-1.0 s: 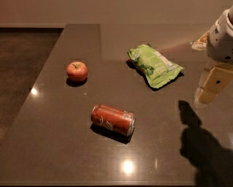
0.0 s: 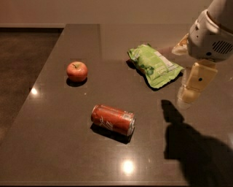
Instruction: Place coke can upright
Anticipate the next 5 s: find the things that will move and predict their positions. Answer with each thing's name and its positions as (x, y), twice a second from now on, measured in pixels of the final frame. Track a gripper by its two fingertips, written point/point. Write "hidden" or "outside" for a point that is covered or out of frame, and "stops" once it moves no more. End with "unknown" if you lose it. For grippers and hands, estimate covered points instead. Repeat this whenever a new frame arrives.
red coke can: (113, 120) (113, 120) (113, 120) (113, 120) (113, 120) (114, 117) (117, 110) (121, 103) (123, 96) (122, 94) (121, 96)
robot gripper: (183, 106)/(174, 51) (148, 118)/(144, 63) (119, 133)/(122, 78) (111, 136)/(116, 86) (102, 139)/(109, 93) (97, 138)/(105, 97) (101, 125)/(109, 94) (105, 112)/(113, 91) (109, 101)/(115, 84) (110, 97)/(116, 80) (110, 98)/(116, 80)

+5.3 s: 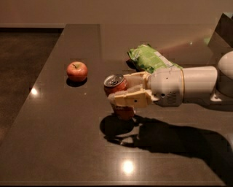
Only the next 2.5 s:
red coke can: (119, 97) (118, 99) (115, 101) (114, 103) (114, 105) (115, 106)
robot gripper: (110, 98)/(116, 80) (109, 102)/(114, 82) (108, 104)/(113, 84) (107, 106)/(112, 86) (107, 113)/(115, 83) (107, 120)/(118, 79)

